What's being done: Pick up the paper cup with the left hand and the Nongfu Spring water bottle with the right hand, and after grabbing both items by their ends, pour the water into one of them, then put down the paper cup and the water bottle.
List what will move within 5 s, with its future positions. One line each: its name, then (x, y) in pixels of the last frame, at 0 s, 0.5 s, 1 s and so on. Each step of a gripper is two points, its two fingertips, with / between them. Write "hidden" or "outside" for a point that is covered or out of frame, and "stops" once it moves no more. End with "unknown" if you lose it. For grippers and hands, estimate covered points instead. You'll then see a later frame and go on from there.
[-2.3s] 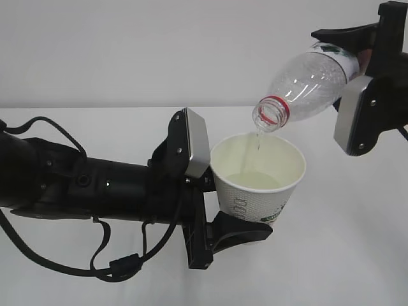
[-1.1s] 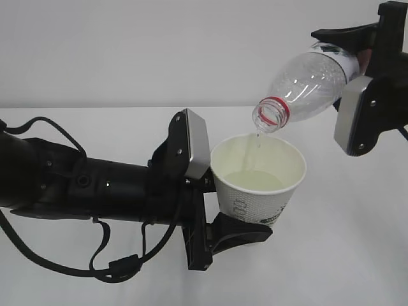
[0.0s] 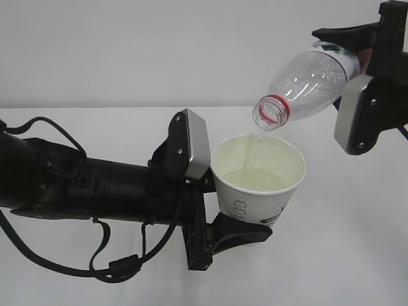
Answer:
robot's right gripper: (309, 72)/(315, 35) (311, 71)/(317, 34) (314, 71)/(320, 34) (314, 71)/(320, 35) (314, 71)/(320, 35) (314, 71)/(320, 35) (314, 71)/(320, 35) stops

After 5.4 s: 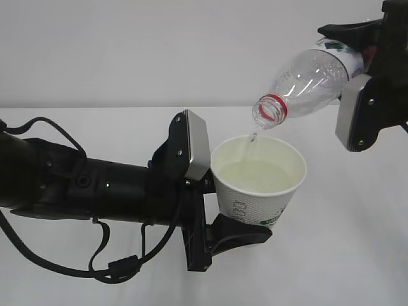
clear plastic water bottle: (321, 78) (321, 74) (322, 65) (325, 54) (331, 45) (336, 36) (341, 28) (345, 24) (349, 24) (350, 27) (351, 29)
robot's right gripper: (317, 67)/(322, 31) (316, 66)/(322, 29) (314, 65)/(325, 28) (312, 64)/(326, 26) (310, 63)/(328, 26) (308, 62)/(330, 27) (306, 60)/(331, 29) (306, 58)/(331, 31) (305, 55)/(332, 34) (305, 52)/(332, 37) (305, 51)/(331, 38)

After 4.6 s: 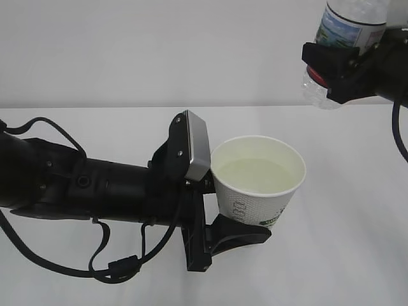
white paper cup: (257, 186) (257, 186) (257, 186) (257, 186) (258, 186) (257, 181) (247, 157) (231, 131) (200, 114) (162, 96) (115, 82)
clear plastic water bottle: (351, 27) (352, 30) (364, 52) (384, 86) (401, 107) (402, 105) (400, 105) (400, 105) (397, 107) (394, 110) (394, 109)
robot's left gripper: (259, 197)/(269, 236) (259, 197)/(269, 236) (259, 197)/(269, 236) (259, 197)/(269, 236) (260, 196)/(270, 236) (260, 194)/(271, 233) (253, 167)/(270, 197) (234, 141)/(256, 166) (210, 126)/(233, 144) (170, 110)/(193, 122) (126, 97)/(149, 105)
robot's right gripper: (305, 51)/(331, 38) (305, 51)/(331, 38) (318, 71)/(345, 59) (344, 108)/(374, 101) (362, 121)/(394, 116) (363, 119)/(395, 114) (361, 120)/(393, 114) (361, 120)/(393, 114) (361, 120)/(392, 114) (356, 125)/(388, 120) (357, 123)/(388, 118)

